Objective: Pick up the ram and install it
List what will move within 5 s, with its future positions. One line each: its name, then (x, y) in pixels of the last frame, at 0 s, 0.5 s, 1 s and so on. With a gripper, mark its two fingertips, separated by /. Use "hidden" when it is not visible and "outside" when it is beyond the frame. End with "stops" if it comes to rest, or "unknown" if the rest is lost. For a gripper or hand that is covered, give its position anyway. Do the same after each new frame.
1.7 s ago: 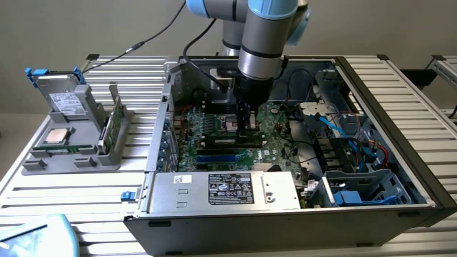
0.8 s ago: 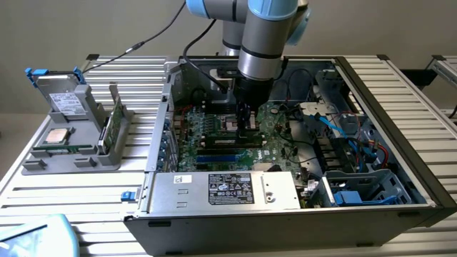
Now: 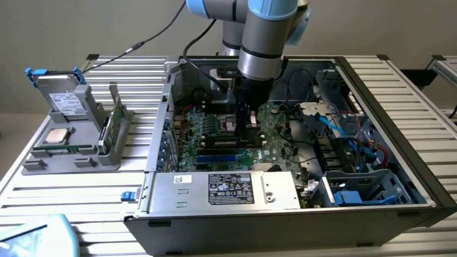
gripper: (239, 135)/(241, 145) (238, 133)/(241, 144) (239, 131)/(241, 141) (239, 130)/(241, 138) (240, 133)/(240, 135) (241, 134)/(241, 134) (245, 134)/(245, 134) (249, 134)/(249, 134) stops

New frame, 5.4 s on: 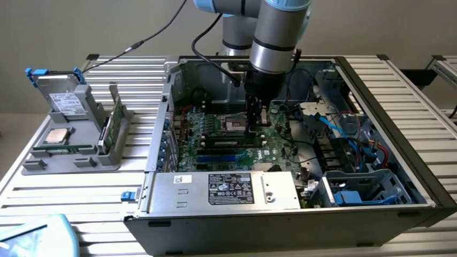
gripper: (249, 137)/(249, 137) (249, 137)/(249, 137) (249, 137)/(249, 137) (249, 137)/(249, 137) (247, 135)/(247, 135) (243, 135)/(243, 135) (240, 135)/(240, 135) (236, 135)/(236, 135) stops

